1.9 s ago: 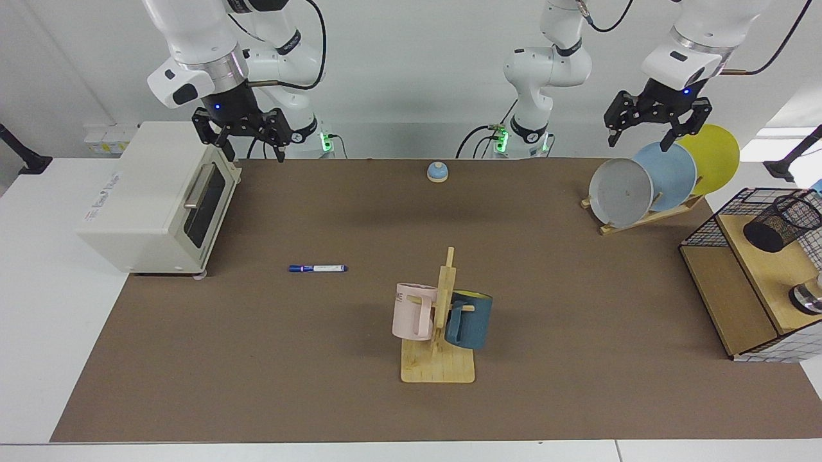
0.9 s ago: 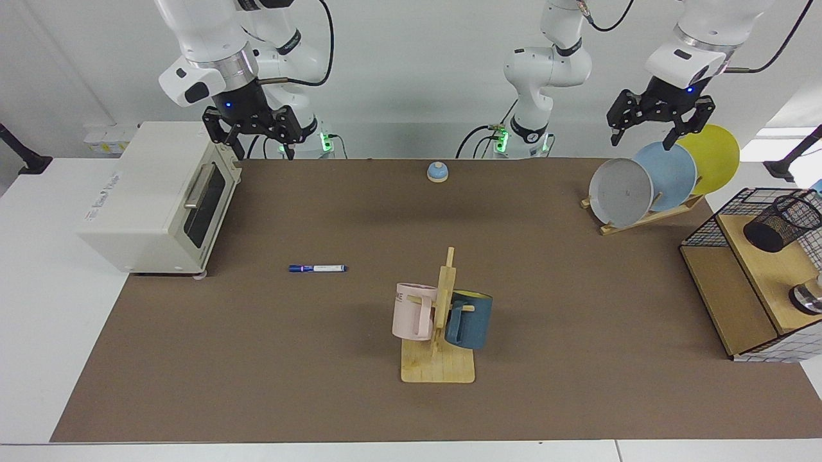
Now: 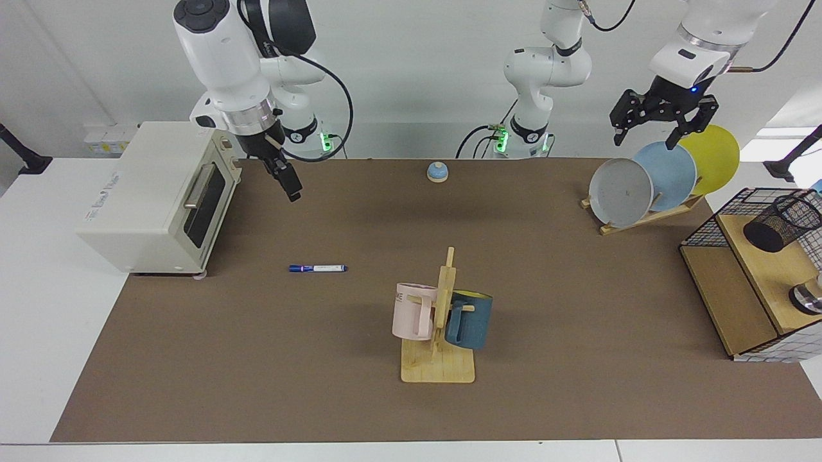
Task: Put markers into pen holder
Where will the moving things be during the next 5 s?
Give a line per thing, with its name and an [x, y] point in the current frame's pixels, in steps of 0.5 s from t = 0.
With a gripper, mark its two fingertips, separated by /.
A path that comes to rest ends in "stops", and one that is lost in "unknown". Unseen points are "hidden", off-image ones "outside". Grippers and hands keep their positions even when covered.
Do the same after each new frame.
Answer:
blue and white marker: [317, 268] [317, 268] [317, 268] [317, 268] [317, 268] [317, 268] [317, 268] [317, 268] [317, 267] [311, 250] [328, 207]
robot's left gripper: [619, 144]/[667, 147] [618, 143]/[666, 147] [618, 143]/[666, 147] [618, 143]/[667, 147] [618, 143]/[667, 147] [618, 143]/[667, 147] [618, 143]/[667, 147] [618, 143]/[666, 147] [617, 143]/[666, 147] [612, 143]/[661, 147] [591, 140]/[639, 150]
robot's right gripper: [280, 180]/[296, 209] [302, 211]/[301, 242] [308, 228]/[307, 257] [310, 245]/[311, 273] [313, 252]/[314, 279] [314, 254]/[315, 280] [315, 257]/[316, 280] [316, 266]/[317, 276] [316, 268]/[316, 273] [311, 250]/[311, 256] [324, 209]/[325, 214]

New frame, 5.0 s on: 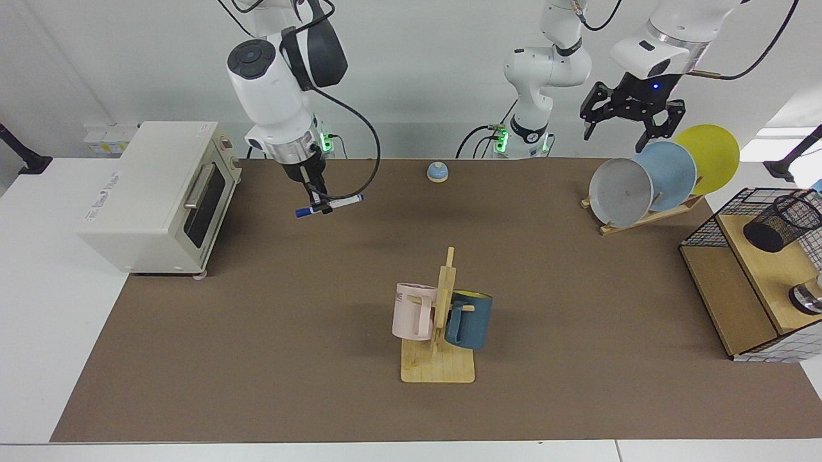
blue and white marker: [329, 205] [375, 191] [410, 178] [425, 169] stops
robot's left gripper: [589, 139]/[637, 150] [543, 134]/[587, 157] [497, 137]/[531, 166] [460, 144]/[484, 174] [436, 148]/[454, 176] [433, 154]/[447, 177] [429, 155]/[441, 177] [429, 158]/[439, 175] [429, 159]/[439, 176] [429, 160]/[438, 176] [434, 168]/[438, 173]
robot's right gripper: [326, 207]/[328, 213] [369, 192]/[371, 197] [406, 181]/[408, 186] [422, 172]/[424, 176] stops

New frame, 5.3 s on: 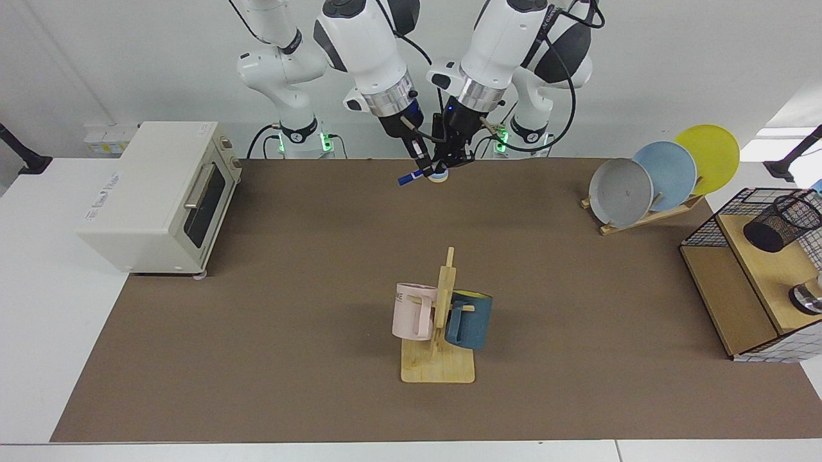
blue and white marker: [429, 169] [429, 171] [433, 172] [464, 177] [493, 176] [525, 172] [593, 172] [665, 169] [723, 164] [772, 167] hidden
robot's left gripper: [435, 168]/[438, 173] [435, 168]/[438, 174] [439, 170]/[442, 175] [466, 175]/[471, 180] [498, 169]/[504, 174] [521, 162]/[528, 167] [597, 159]/[605, 162] [678, 158]/[685, 162] [736, 151]/[743, 156] [797, 155]/[804, 160] outside
robot's right gripper: [427, 170]/[430, 175] [422, 163]/[432, 180] [380, 159]/[404, 179] [326, 159]/[363, 167] [277, 172]/[320, 173] [250, 166]/[298, 164] [245, 170]/[293, 168] [237, 158]/[283, 158] [245, 154]/[291, 153] [248, 154]/[294, 153] [241, 162]/[287, 163]

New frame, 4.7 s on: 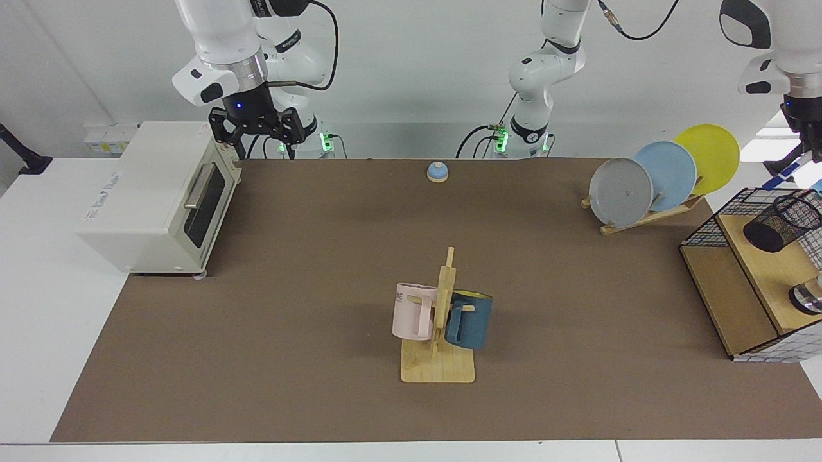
blue and white marker: [790, 169] hidden hidden hidden hidden [819, 217] [812, 216] [799, 221] [792, 229] stops
robot's left gripper: [810, 156]/[817, 162] outside outside outside outside outside [821, 213]/outside [807, 217]/[811, 223] [807, 217]/[811, 223] [805, 211]/[814, 227] [810, 205]/[819, 222]

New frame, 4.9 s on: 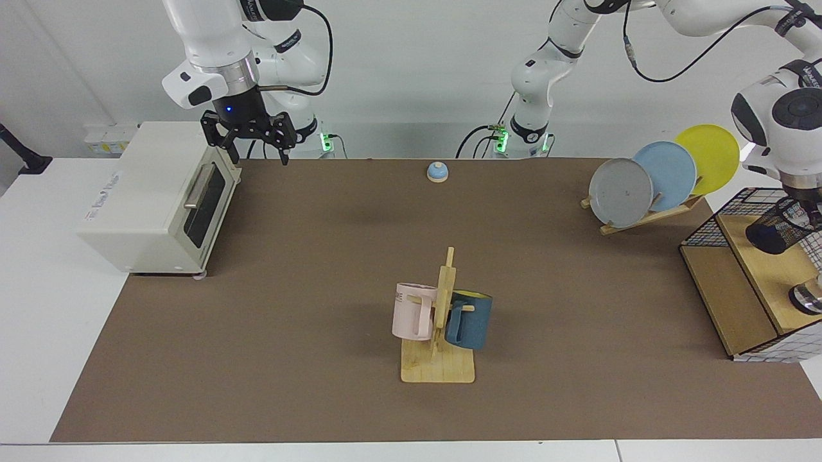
robot's left gripper: [808, 207]/[817, 224] [819, 195]/outside [804, 177]/outside [717, 170]/[760, 196] [618, 161]/[668, 176] [584, 155]/[631, 164] [588, 151]/[636, 160] [602, 152]/[650, 160] [601, 157]/[649, 165] stops

